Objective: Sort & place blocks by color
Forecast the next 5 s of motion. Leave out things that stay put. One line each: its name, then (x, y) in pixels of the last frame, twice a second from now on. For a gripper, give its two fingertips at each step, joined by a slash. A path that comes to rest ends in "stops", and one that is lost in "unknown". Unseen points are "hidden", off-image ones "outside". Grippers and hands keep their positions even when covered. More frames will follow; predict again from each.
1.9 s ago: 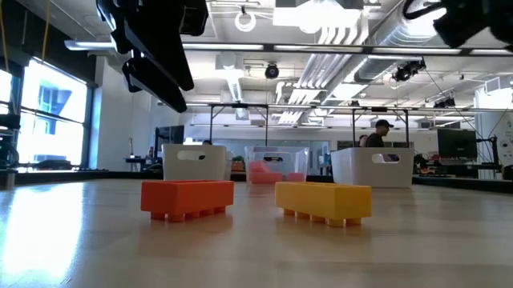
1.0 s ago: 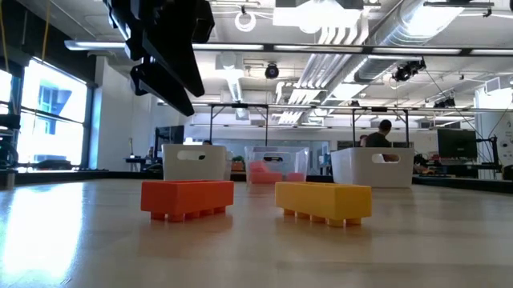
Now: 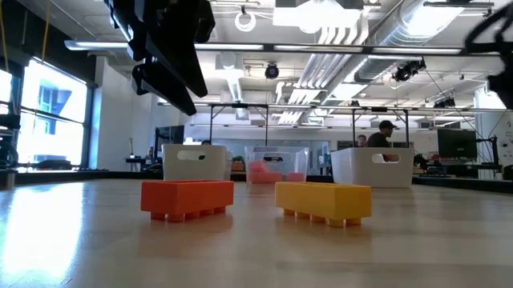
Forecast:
yellow toy block: hidden hidden (366, 114) (363, 120) (371, 137) (371, 150) hidden hidden hidden hidden hidden
robot's left gripper: (195, 113)/(204, 97) (194, 113)/(204, 96) (192, 114)/(203, 98) (192, 114)/(203, 98) (181, 111)/(192, 88) (175, 104)/(182, 82) (176, 104)/(185, 82) (177, 92)/(187, 65) (208, 22)/outside outside (225, 12)/outside
robot's right gripper: outside (419, 142)/(427, 145) (359, 117)/(367, 117) (356, 127)/(364, 126) (366, 149)/(374, 148) (364, 157)/(378, 155) (363, 156)/(380, 152) (352, 133)/(369, 133) (346, 121)/(362, 124) stops

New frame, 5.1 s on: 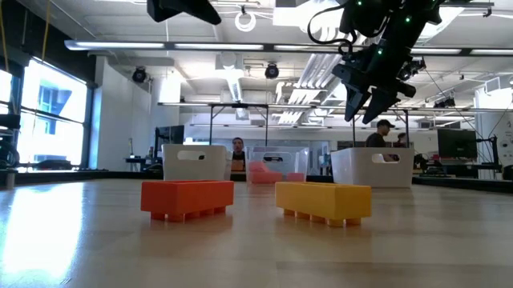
red toy block: (188, 200) (188, 200) (188, 200) (188, 200) (188, 200) (188, 200) (176, 198) (185, 198) (195, 171) (241, 133) (269, 117)
robot's left gripper: (221, 20)/outside (240, 24)/outside (263, 49)/(290, 21) (231, 84)/(264, 64) (209, 136)/(246, 126) (198, 163)/(235, 160) (175, 207)/(210, 216) (183, 210)/(201, 218) (198, 183)/(209, 187) (237, 139)/(245, 141) (268, 121)/(275, 121)
robot's right gripper: (347, 122)/(363, 124) (357, 126)/(372, 127) (364, 129)/(379, 128) (366, 129)/(381, 128) (368, 130)/(384, 129) (369, 131)/(385, 130) (371, 131)/(387, 130) (371, 132)/(387, 130) (369, 129)/(384, 129) (364, 120)/(380, 121) (365, 114)/(382, 118)

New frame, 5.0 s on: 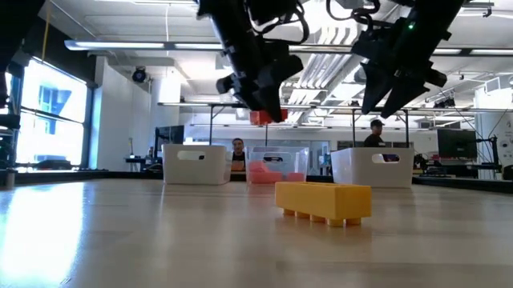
red toy block: (269, 117) (263, 122) (265, 122) (273, 148) (274, 169) (269, 174) (266, 178) stops
robot's left gripper: (268, 121)/(275, 121) (263, 126)/(270, 125) (262, 130)/(270, 127) (268, 127)/(276, 124) (268, 126)/(276, 122) (233, 105)/(239, 105) (184, 100)/(189, 99) (140, 115)/(145, 114) stops
robot's right gripper: (365, 114)/(382, 118) (359, 101)/(378, 111) (341, 69)/(359, 91) (345, 85)/(363, 107) (354, 83)/(370, 106) (328, 57)/(340, 86) outside/(307, 22) outside outside (295, 54)/(315, 81) (302, 111)/(330, 130)

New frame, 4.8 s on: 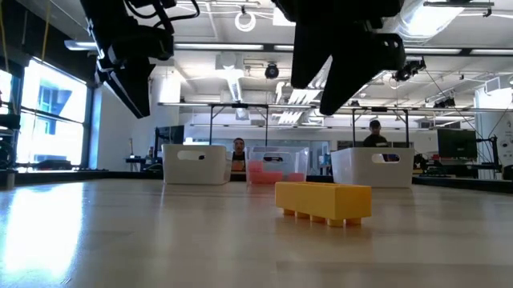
yellow toy block: (323, 202) (323, 202) (327, 202) (328, 200) (331, 160) (335, 111) (358, 122) hidden hidden hidden hidden
robot's left gripper: (142, 117)/(146, 116) (142, 117)/(147, 116) (142, 117)/(147, 116) (142, 117)/(147, 116) (142, 117)/(146, 116) (145, 117)/(148, 114) (153, 112)/(151, 104) (163, 110)/(160, 101) (175, 102)/(172, 92) (170, 117)/(164, 102) (157, 91)/(149, 75)
robot's right gripper: (302, 88)/(326, 112) (309, 158)/(340, 168) (308, 198)/(342, 202) (321, 211)/(337, 211) (306, 171)/(316, 170) (326, 111)/(333, 108) (358, 124)/(363, 119) (362, 158)/(368, 155) (368, 161)/(381, 152) (352, 140)/(364, 135) (348, 101)/(357, 110)

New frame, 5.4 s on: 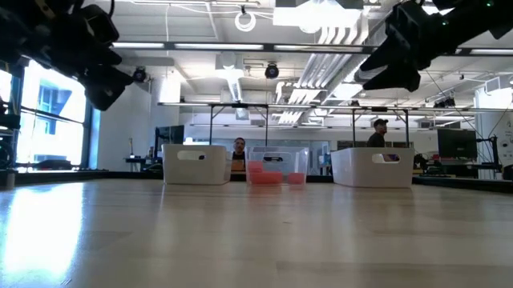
robot's left gripper: (132, 80)/(121, 63) (118, 69)/(104, 52) (118, 53)/(102, 38) (124, 53)/(110, 39) (128, 43)/(115, 30) stops
robot's right gripper: (359, 71)/(362, 89) (378, 55)/(372, 77) (397, 61)/(384, 85) (398, 59)/(383, 78) (406, 36)/(389, 55) stops

